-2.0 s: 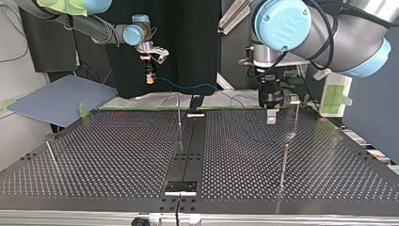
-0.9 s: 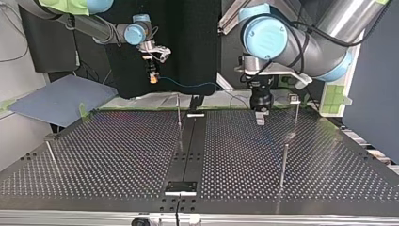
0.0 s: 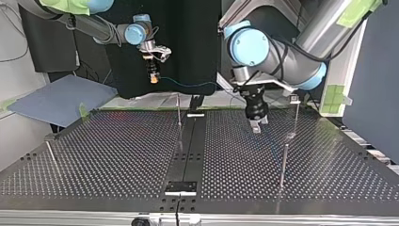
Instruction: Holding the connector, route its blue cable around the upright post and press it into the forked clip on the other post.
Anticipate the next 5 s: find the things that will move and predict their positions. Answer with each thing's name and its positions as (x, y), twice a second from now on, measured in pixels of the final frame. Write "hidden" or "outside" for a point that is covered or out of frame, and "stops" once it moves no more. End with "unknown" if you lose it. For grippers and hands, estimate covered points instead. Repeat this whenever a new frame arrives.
robot's left gripper: (261, 126) (268, 133) (266, 137) (269, 138) (263, 131) (260, 127) (251, 127) (253, 127) (255, 125) (248, 119) (247, 114)

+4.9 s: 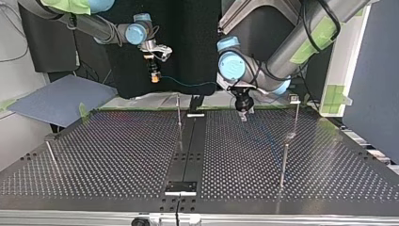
robot's left gripper: (247, 116) (244, 115) (244, 114) (243, 110) (235, 103) (252, 109) (253, 112) (248, 110) (247, 110) (252, 117) (254, 118)

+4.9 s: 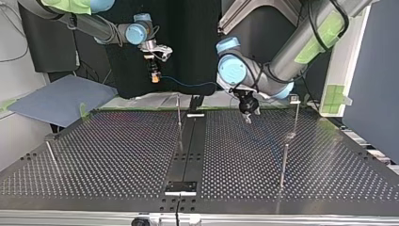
robot's left gripper: (253, 117) (254, 119) (259, 119) (270, 130) (275, 138) (280, 144) (279, 143) (277, 142) (274, 135) (269, 131) (265, 129)

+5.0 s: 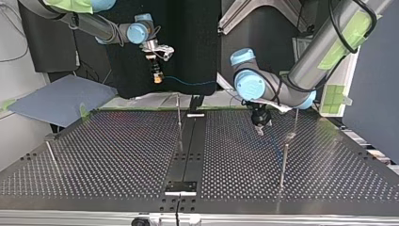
robot's left gripper: (265, 129) (259, 121) (257, 119) (257, 114) (255, 108) (252, 108) (248, 102) (243, 97) (236, 96) (234, 94) (226, 93)

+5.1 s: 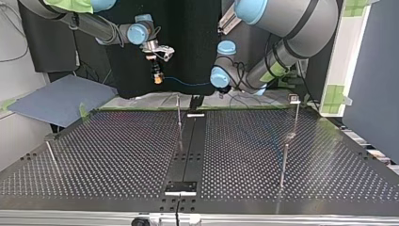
robot's left gripper: (224, 94) (217, 95) (210, 94) (205, 92) (204, 94) (206, 91) (210, 91) (209, 89) (202, 85) (202, 87) (197, 87)

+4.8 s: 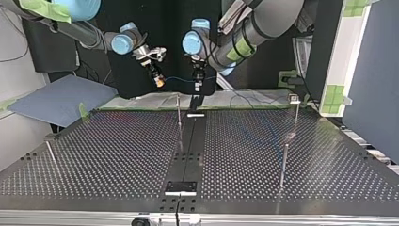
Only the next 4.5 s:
robot's left gripper: (199, 87) (194, 90) (194, 90) (192, 91) (191, 91) (185, 91) (182, 91) (184, 90) (185, 89) (187, 92)
robot's right gripper: (161, 82) (158, 82) (158, 83) (158, 82) (159, 82) (159, 82) (158, 83) (154, 85) (150, 88) (150, 92)

